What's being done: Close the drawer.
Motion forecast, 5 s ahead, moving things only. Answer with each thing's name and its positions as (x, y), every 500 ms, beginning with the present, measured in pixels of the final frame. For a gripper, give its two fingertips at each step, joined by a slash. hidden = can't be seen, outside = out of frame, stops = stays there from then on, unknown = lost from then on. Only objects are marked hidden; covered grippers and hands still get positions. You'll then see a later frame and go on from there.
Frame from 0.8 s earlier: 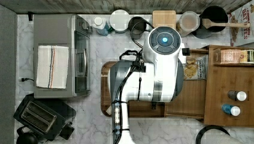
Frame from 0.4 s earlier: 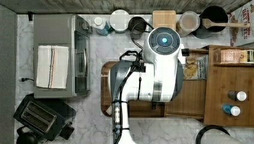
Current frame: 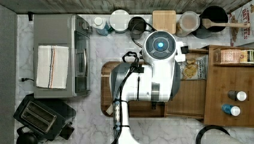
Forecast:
wooden drawer with black handle: (188, 83) (188, 83) (188, 83) (188, 83) (188, 83) (188, 83) (192, 83) (199, 83) (211, 84) (223, 84) (227, 84)
bag of potato chips: (191, 69) (191, 69) (191, 69) (191, 69) (191, 69) (191, 69) (195, 69) (202, 70) (208, 71) hidden hidden
gripper: (155, 64)/(152, 62) (152, 65)/(149, 64) (151, 61)/(148, 61) (147, 74)/(144, 74) (147, 83)/(144, 83) (149, 80)/(146, 80) (151, 78)/(148, 79) (163, 79)/(160, 79) (177, 78)/(174, 78) (189, 78)/(185, 79) (191, 77)/(188, 77)

